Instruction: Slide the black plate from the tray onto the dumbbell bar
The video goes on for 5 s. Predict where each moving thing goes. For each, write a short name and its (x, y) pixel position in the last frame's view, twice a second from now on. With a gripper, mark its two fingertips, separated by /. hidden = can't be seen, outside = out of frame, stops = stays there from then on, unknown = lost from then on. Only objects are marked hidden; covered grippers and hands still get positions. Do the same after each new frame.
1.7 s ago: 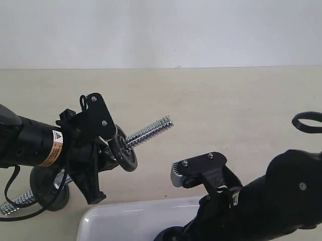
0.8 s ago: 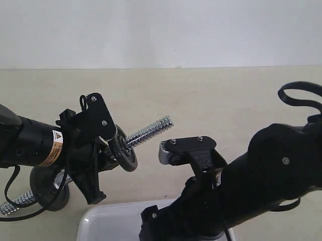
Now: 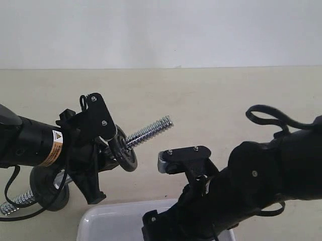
robot's right gripper: outside/(197, 224) (145, 238)/(197, 221) (117, 214)/(172, 193) (149, 221)/(201, 199) (149, 220)/(201, 198) (148, 211)/(200, 192) outside/(212, 240) outside (152, 238)/(209, 234) outside/(175, 238) outside

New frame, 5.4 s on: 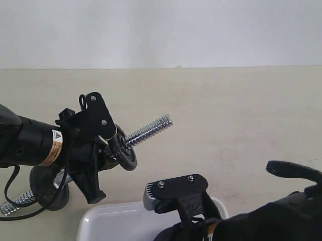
black weight plate: (177, 236) (177, 236) (172, 234) (169, 232) (169, 230) (193, 218) stops
white tray: (156, 221) (156, 221) (156, 221) (156, 221) (156, 221) (168, 216) stops
robot's left gripper: (110, 150)/(115, 162) (110, 150)/(115, 162) (110, 150)/(115, 161) (110, 150)/(115, 161) (110, 149)/(115, 160) (109, 145)/(114, 157) (109, 145)/(114, 157) (109, 145)/(114, 157) (109, 145)/(114, 157) (108, 145)/(114, 156) (107, 143)/(112, 155)
robot's right gripper: outside outside outside outside outside/(175, 240) outside/(199, 222) (141, 218)/(193, 188) (136, 199)/(192, 184) (182, 198)/(212, 186) (193, 217)/(228, 199) (187, 217)/(224, 194)

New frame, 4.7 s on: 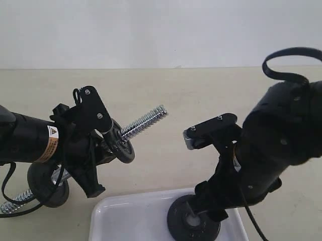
chrome dumbbell bar with plates: (84, 160) (84, 160) (84, 159) (84, 159) (83, 158) (82, 155) (81, 153) stops
robot's left gripper: (107, 144)/(112, 155) (106, 143)/(112, 154) (106, 142)/(111, 154) (106, 142)/(111, 154) (106, 142)/(111, 153) (104, 137)/(110, 148) stops
robot's right gripper: (207, 212)/(242, 193) (182, 220)/(217, 195) (174, 227)/(208, 197) outside/(214, 202) outside/(211, 200) outside/(207, 198) (176, 239)/(214, 199) outside/(212, 209) outside/(212, 209) outside/(215, 212) outside/(216, 213)

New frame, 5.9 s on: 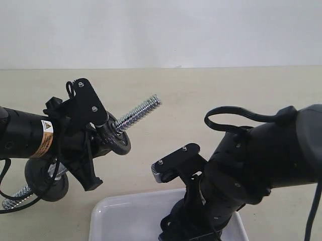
black weight plate: (195, 220) (193, 211) (192, 196) (195, 160) (198, 124) (199, 108) (199, 106) (194, 104) (179, 111) (174, 116) (172, 119)
chrome dumbbell bar with plates: (81, 153) (81, 153) (82, 153) (82, 152) (82, 151) (85, 150) (90, 149) (94, 151) (95, 152) (95, 155) (96, 158)
robot's left gripper: (103, 136)/(109, 147) (103, 136)/(109, 147) (103, 136)/(109, 147) (102, 135)/(108, 146) (102, 135)/(108, 146) (103, 134)/(108, 146) (110, 133)/(113, 146) (116, 138)/(119, 152) stops
robot's right gripper: outside/(214, 215) outside/(215, 211) (170, 218)/(209, 187) (173, 201)/(211, 176) (173, 134)/(202, 125) (194, 100)/(211, 109) (190, 100)/(206, 113) (181, 95)/(198, 111) (163, 104)/(182, 121) (163, 103)/(182, 121) (152, 110)/(175, 125)

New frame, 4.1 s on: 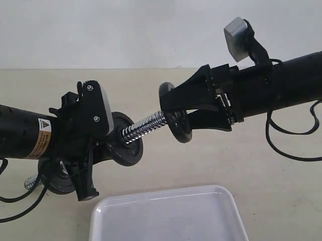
black weight plate: (176, 112) (174, 116) (172, 120) (170, 124) (165, 128) (134, 144) (133, 142) (136, 112) (140, 117) (147, 125) (154, 131)
chrome dumbbell bar with plates: (95, 152) (95, 155) (96, 158) (97, 161) (97, 162) (96, 163) (95, 162) (103, 135) (105, 137) (108, 143) (113, 147)
robot's left gripper: (117, 138)/(120, 152) (117, 138)/(120, 152) (118, 139)/(121, 153) (120, 145)/(123, 158) (120, 145)/(124, 158) (119, 146)/(123, 159) (117, 143)/(121, 156) (122, 117)/(127, 129) (123, 118)/(128, 129) (130, 130)/(134, 141) (144, 130)/(148, 141)
robot's right gripper: (163, 104)/(182, 121) (163, 102)/(182, 122) (150, 110)/(175, 125) (155, 118)/(182, 131) (155, 120)/(182, 133) (151, 119)/(182, 135) (152, 120)/(181, 129) (156, 83)/(188, 87) (165, 46)/(199, 48) (180, 23)/(212, 27) (181, 38)/(211, 36)

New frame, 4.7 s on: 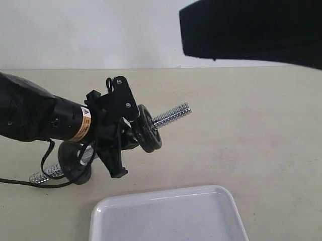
black weight plate: (150, 127) (157, 134) (164, 140) (171, 147) (171, 147) (171, 147) (173, 140) (165, 127) (162, 121) stops
chrome dumbbell bar with plates: (110, 144) (114, 148) (118, 153) (122, 157) (122, 157) (122, 157) (124, 154) (119, 142) (117, 135) stops
robot's left gripper: (135, 129)/(139, 141) (151, 133)/(155, 144) (153, 147)/(156, 158) (153, 147)/(156, 158) (153, 147)/(156, 158) (153, 147)/(156, 158) (151, 145)/(156, 157) (154, 129)/(160, 143) (154, 129)/(160, 143) (150, 112)/(157, 127) (131, 66)/(143, 80)
robot's right gripper: (181, 32)/(211, 33) (182, 42)/(211, 38) (182, 45)/(210, 40) (182, 47)/(209, 41) (182, 48)/(209, 41) (182, 53)/(208, 45) (183, 58)/(207, 48) (183, 60)/(207, 48) (184, 66)/(205, 52) (184, 67)/(205, 53) (183, 46)/(213, 33)

